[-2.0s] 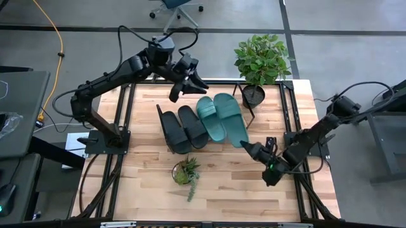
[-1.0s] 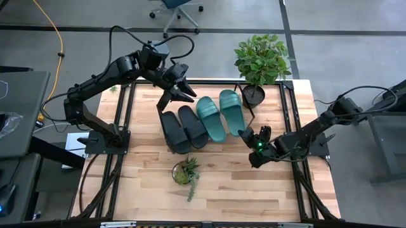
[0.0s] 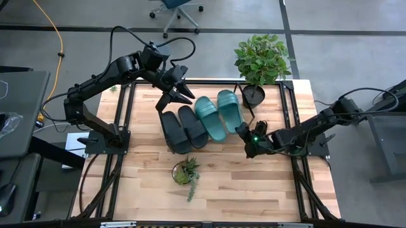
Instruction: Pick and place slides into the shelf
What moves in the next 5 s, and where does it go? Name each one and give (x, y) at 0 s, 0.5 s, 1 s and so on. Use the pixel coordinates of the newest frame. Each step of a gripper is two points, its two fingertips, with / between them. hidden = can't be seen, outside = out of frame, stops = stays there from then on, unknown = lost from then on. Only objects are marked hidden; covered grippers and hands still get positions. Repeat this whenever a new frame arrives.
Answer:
robot's right gripper: (236, 129)/(236, 130) (236, 130)/(237, 131) (236, 131)/(238, 132) (235, 132)/(239, 136) (237, 141)/(242, 145) (231, 152)/(235, 154) (229, 126)/(234, 123) (226, 115)/(229, 110) (229, 112)/(230, 106) stops

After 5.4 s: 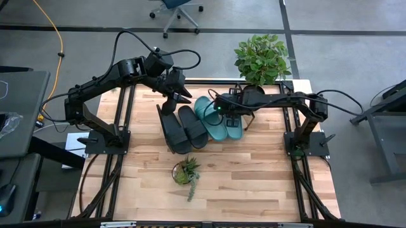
robot's left gripper: (191, 98)/(191, 103) (191, 98)/(191, 103) (191, 99)/(191, 103) (191, 99)/(191, 103) (191, 99)/(191, 103) (191, 99)/(191, 103) (189, 96)/(188, 101) (161, 75)/(162, 81) (146, 87)/(148, 93) (153, 107)/(154, 111) (153, 110)/(153, 115)
robot's right gripper: (230, 110)/(230, 105) (228, 109)/(228, 107) (225, 109)/(225, 109) (224, 108)/(224, 108) (228, 110)/(228, 107) (229, 109)/(229, 105) (224, 114)/(225, 110) (260, 100)/(258, 96) (286, 96)/(284, 93) (279, 109)/(277, 107) (277, 113)/(275, 112)

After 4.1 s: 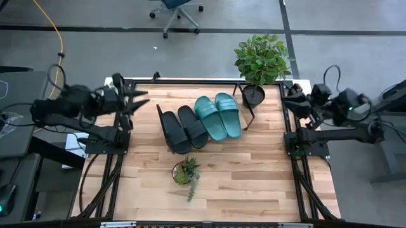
robot's left gripper: (149, 93)/(151, 98) (153, 108)/(154, 113) (154, 111)/(154, 116) (160, 119)/(161, 123) (163, 126)/(164, 130) (164, 129)/(164, 134) (164, 129)/(164, 133) (164, 128)/(164, 133) (160, 124)/(160, 129) stops
robot's right gripper: (281, 101)/(280, 98) (280, 110)/(277, 108) (276, 114)/(274, 112) (261, 120)/(260, 118) (255, 127)/(254, 127) (254, 128)/(254, 127) (254, 127)/(254, 127) (254, 127)/(254, 127) (255, 130)/(255, 130) (255, 136)/(255, 136) (255, 136)/(255, 136)

